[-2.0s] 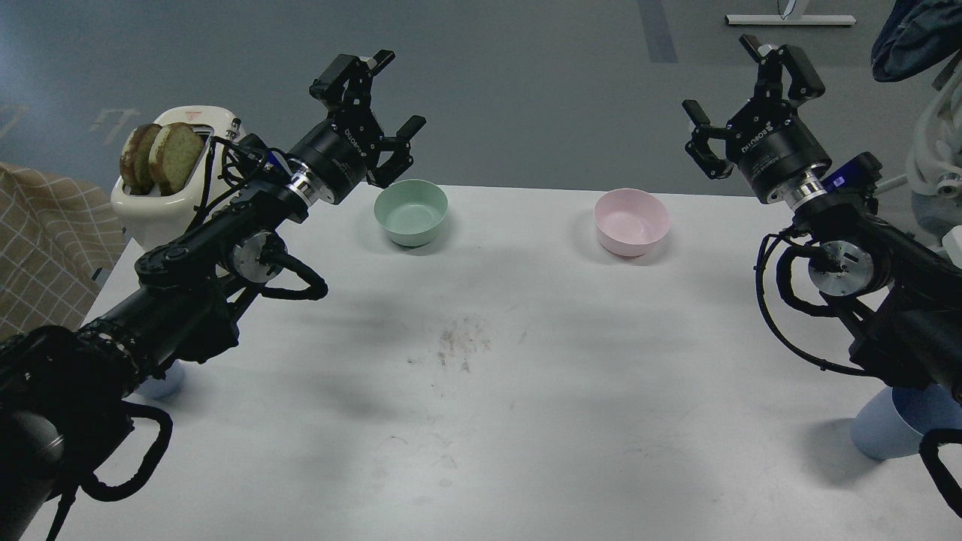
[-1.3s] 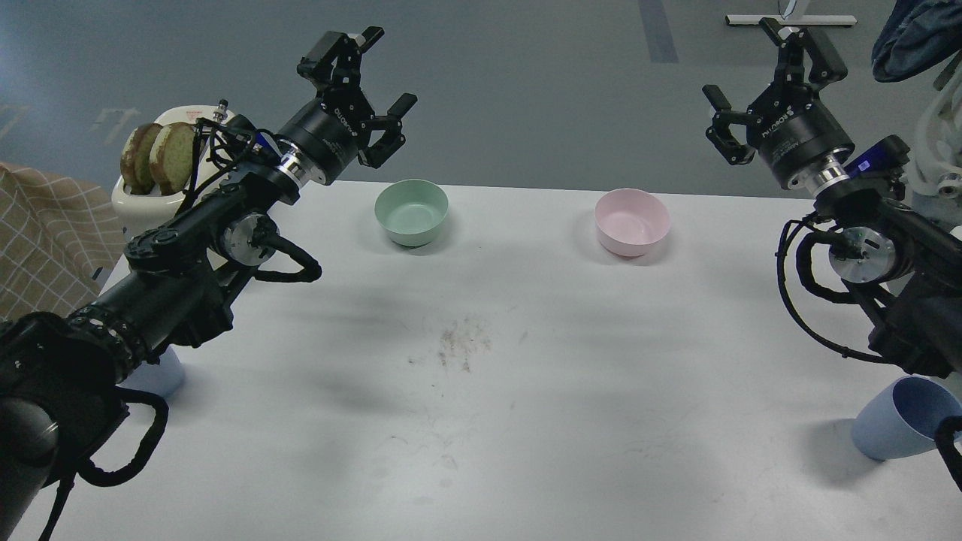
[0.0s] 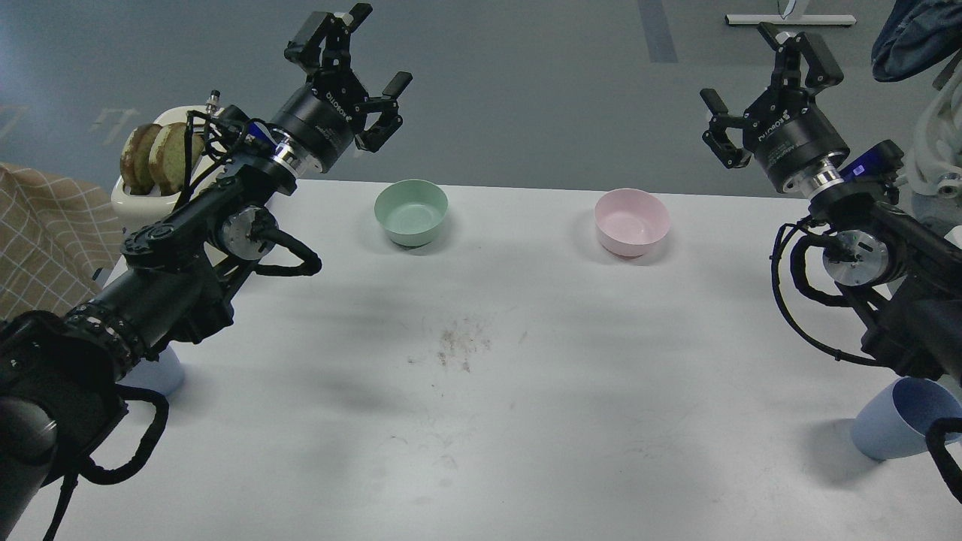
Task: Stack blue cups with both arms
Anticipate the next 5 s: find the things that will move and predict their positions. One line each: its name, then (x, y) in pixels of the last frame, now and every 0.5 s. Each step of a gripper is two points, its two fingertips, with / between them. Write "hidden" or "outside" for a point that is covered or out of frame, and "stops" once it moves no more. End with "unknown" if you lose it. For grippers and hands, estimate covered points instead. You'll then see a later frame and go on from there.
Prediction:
blue cup: (137, 358) (137, 358) (137, 358) (137, 358) (137, 358) (137, 358) (137, 358) (137, 358) (140, 355) (144, 351) (244, 313)
robot's left gripper: (371, 7)/(410, 70) outside/(405, 57) outside/(401, 58) outside/(372, 27) (290, 43)/(274, 76) (135, 211)/(79, 198) (137, 303)/(83, 290) (136, 326)/(83, 312) (131, 335)/(108, 330) (115, 333)/(115, 333) (128, 261)/(128, 261)
robot's right gripper: (767, 26)/(710, 86) (774, 22)/(716, 83) (775, 16)/(717, 78) (788, 12)/(728, 74) (791, 13)/(731, 76) (785, 16)/(726, 79) (789, 16)/(729, 79) (782, 25)/(725, 87) (786, 34)/(729, 95) (786, 38)/(729, 99) outside/(746, 45)

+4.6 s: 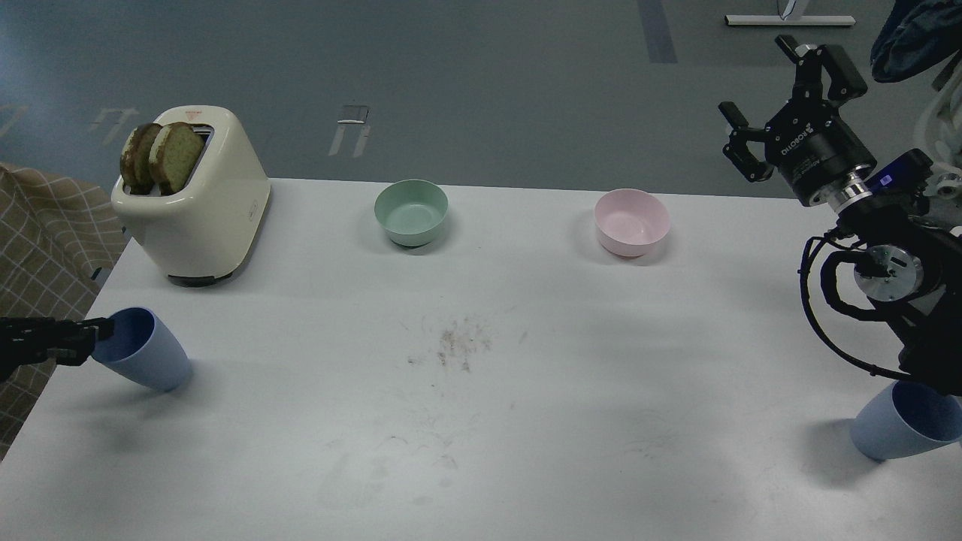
blue cup: (143, 349) (275, 302) (407, 256) (492, 269) (519, 299) (544, 328) stops
robot's left gripper: (111, 329)/(111, 329) (149, 231)/(149, 231) (373, 193)/(373, 193) (512, 243)/(512, 243) (534, 280)/(534, 280) (543, 298)/(543, 298) (544, 317)/(526, 272) (573, 179)/(533, 142) outside/(454, 13) outside/(489, 59) (544, 44)/(537, 106)
robot's right gripper: (786, 38)/(729, 99) outside/(746, 11) outside outside outside outside outside outside outside/(882, 6) outside outside

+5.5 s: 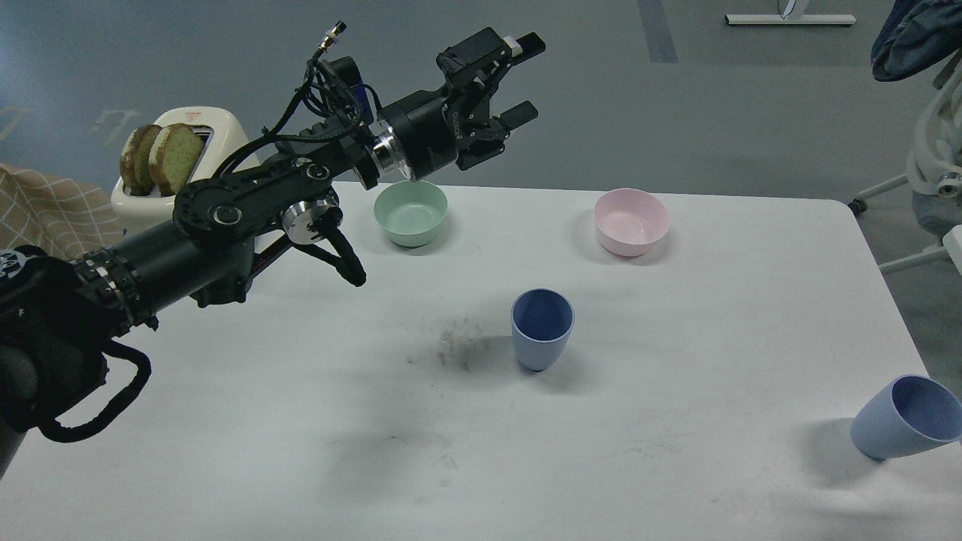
blue cup: (906, 418) (906, 418) (904, 420) (897, 395) (879, 304) (764, 212) (657, 239) (585, 274) (568, 284) (553, 290) (540, 302)
robot's left gripper: (544, 44)/(539, 107) (532, 48)/(528, 110) (527, 54)/(523, 115) (525, 56)/(522, 116) (526, 56)/(523, 117) (523, 57)/(518, 117) (517, 55)/(513, 115) (504, 51)/(500, 110) stops
robot's right gripper: outside (934, 392)/outside (914, 413)/(936, 421) (924, 426)/(924, 426) (914, 304)/(914, 304) (788, 209)/(788, 209) (655, 212)/(655, 212) (599, 256)/(599, 256) (581, 263)/(581, 263) (568, 271)/(574, 264) (564, 276)/(582, 260)

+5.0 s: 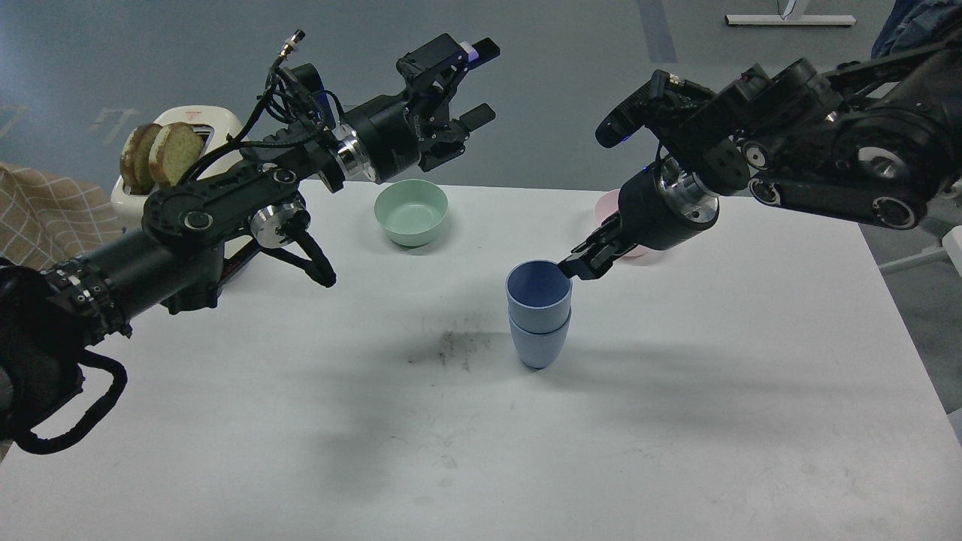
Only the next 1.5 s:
robot's left gripper: (498, 49)/(496, 109) (479, 44)/(476, 102) (419, 32)/(421, 89) (391, 65)/(407, 122)
robot's right gripper: (563, 276)/(581, 259) (572, 124)/(624, 109) outside/(703, 11) outside/(703, 46)

